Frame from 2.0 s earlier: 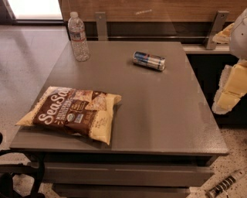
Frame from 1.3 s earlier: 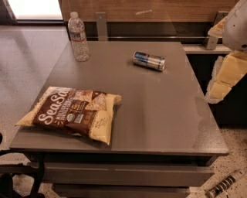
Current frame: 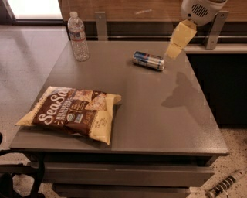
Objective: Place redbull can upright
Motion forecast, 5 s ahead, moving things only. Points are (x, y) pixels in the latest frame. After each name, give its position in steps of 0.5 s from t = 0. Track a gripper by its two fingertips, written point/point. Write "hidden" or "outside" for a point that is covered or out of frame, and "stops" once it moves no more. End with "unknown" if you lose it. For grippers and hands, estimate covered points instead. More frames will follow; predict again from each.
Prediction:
yellow-fingered robot gripper: (168, 61)/(182, 17) (160, 60)/(172, 19) (152, 60)/(161, 20) (143, 61)/(151, 23) (140, 60)/(149, 24) (136, 61)/(145, 28) (135, 63)/(144, 31) (134, 67)/(143, 36) (133, 70)/(142, 39) (134, 72)/(143, 43) (137, 74)/(147, 46)

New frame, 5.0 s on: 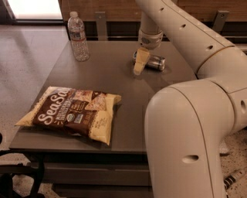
blue and silver Red Bull can: (149, 61) (149, 61) (148, 61) (148, 61) (148, 61) (151, 54) (155, 46) (159, 40) (164, 36) (167, 34) (165, 33)
yellow-fingered robot gripper: (137, 74)/(147, 46) (139, 72)/(149, 51) (141, 68)/(147, 56) (141, 68)/(147, 56) (141, 68)/(147, 56) (144, 60)/(149, 49) (148, 53)/(153, 41) (152, 47)/(156, 36) (156, 43)/(160, 32) (158, 40)/(162, 30) (156, 38)/(160, 28)

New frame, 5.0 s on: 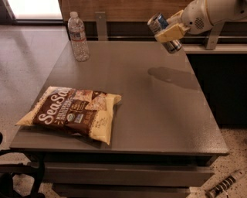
blue and silver Red Bull can: (165, 33) (158, 35) (151, 37) (147, 38) (144, 40) (142, 42) (140, 44) (143, 47) (146, 51) stops
yellow-fingered robot gripper: (156, 38)/(160, 28) (150, 39)/(153, 30) (144, 40)/(148, 31) (140, 42)/(144, 32) (137, 44)/(141, 34) (135, 45)/(139, 36) (134, 47)/(138, 38) (137, 50)/(141, 41) (139, 53)/(144, 44) stops

